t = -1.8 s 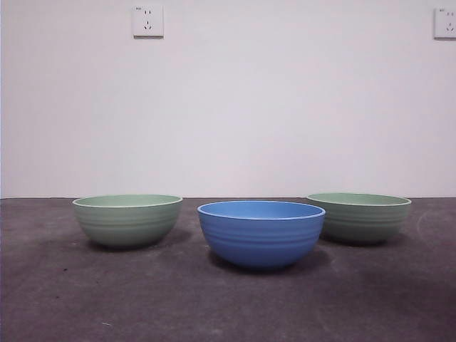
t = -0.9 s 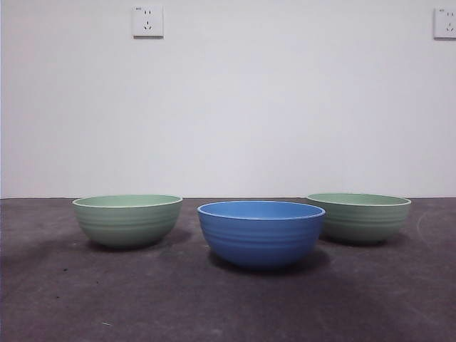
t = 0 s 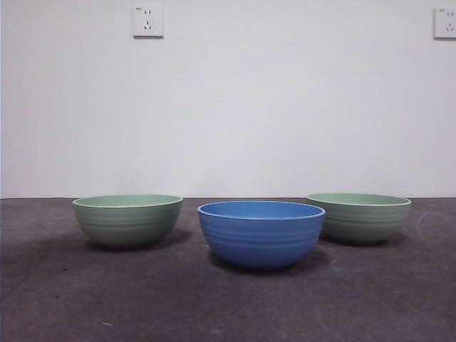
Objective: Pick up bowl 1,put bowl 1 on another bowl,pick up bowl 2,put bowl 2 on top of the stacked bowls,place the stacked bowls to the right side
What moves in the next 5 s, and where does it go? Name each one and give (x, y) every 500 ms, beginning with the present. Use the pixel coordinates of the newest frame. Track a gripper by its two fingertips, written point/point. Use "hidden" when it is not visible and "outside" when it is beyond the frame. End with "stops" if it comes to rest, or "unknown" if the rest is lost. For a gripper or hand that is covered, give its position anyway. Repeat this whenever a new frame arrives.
green ribbed bowl: (358, 218) (358, 218) (358, 218) (358, 218) (358, 218) (358, 218) (357, 217) (342, 178) (288, 156) (267, 200) (262, 213)
right gripper: outside outside outside (423, 33)/(455, 54) (384, 123)/(450, 142) (375, 186)/(427, 199) (386, 208)/(409, 214) (380, 169)/(392, 173) (327, 142)/(343, 148) (305, 184)/(322, 184) (283, 164)/(308, 169)

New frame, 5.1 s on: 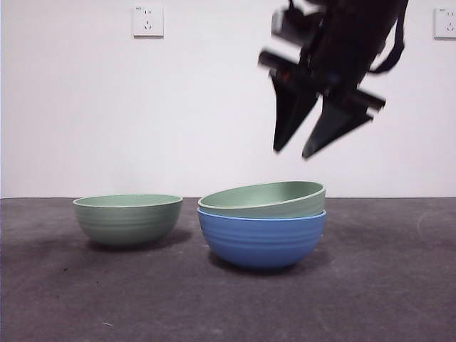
green ribbed bowl: (128, 221) (128, 221) (128, 221) (128, 221) (130, 209) (214, 141) (255, 178) (259, 197) (259, 199) (259, 199) (265, 198)
left gripper: outside (8, 107)/(62, 82) (40, 173)/(94, 159) (70, 213)/(103, 208) (79, 199)/(93, 198) (158, 136)/(172, 133) (198, 170)/(213, 171) (205, 173)/(229, 170) (190, 86)/(218, 73) outside outside
right gripper: (276, 151)/(305, 158) (320, 14)/(350, 30) outside outside outside outside outside outside (333, 46)/(395, 71) (286, 167)/(347, 192) (305, 205)/(329, 220)

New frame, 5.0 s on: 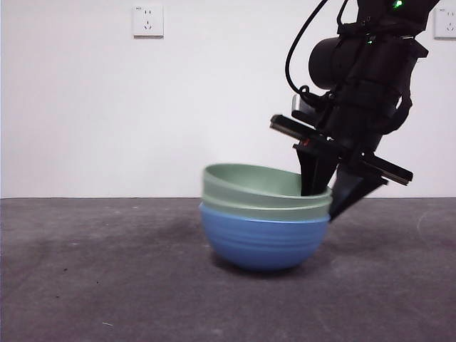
green ribbed bowl: (266, 216) (269, 173) (335, 173) (371, 196) (376, 204) stops
green ribbed bowl: (266, 198) (269, 156) (335, 156) (371, 181) (376, 190) stops
blue ribbed bowl: (264, 236) (267, 192) (334, 188) (371, 211) (376, 219) stops
right gripper: (306, 207)/(328, 221) (308, 165)/(328, 179) (371, 166)/(389, 176) (408, 190)/(423, 202) (407, 201)/(433, 222) (420, 145)/(451, 166) (453, 61)/(455, 80) outside outside outside outside

